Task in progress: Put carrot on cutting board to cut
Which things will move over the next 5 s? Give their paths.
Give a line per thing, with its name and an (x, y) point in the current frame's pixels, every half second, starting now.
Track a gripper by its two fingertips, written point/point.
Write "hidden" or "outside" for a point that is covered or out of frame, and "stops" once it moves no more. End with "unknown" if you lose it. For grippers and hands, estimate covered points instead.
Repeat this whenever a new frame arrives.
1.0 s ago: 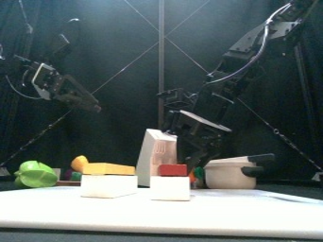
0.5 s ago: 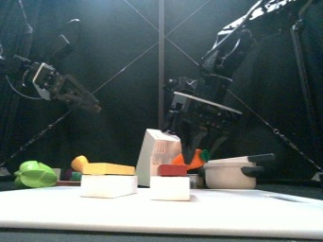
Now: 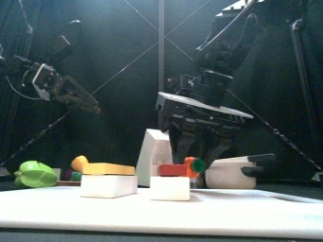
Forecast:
orange toy carrot: (190, 167) (189, 178) (182, 179) (176, 180) (163, 179) (161, 179) stops
right gripper: (179, 170)/(198, 174) (179, 180)/(199, 185) (173, 168)/(198, 174) (166, 155)/(197, 163) (175, 156)/(206, 163) (164, 152)/(194, 160) (152, 149)/(183, 157) (186, 120)/(209, 128) (238, 133)/(254, 134) (252, 152)/(267, 153) (260, 164)/(273, 164)

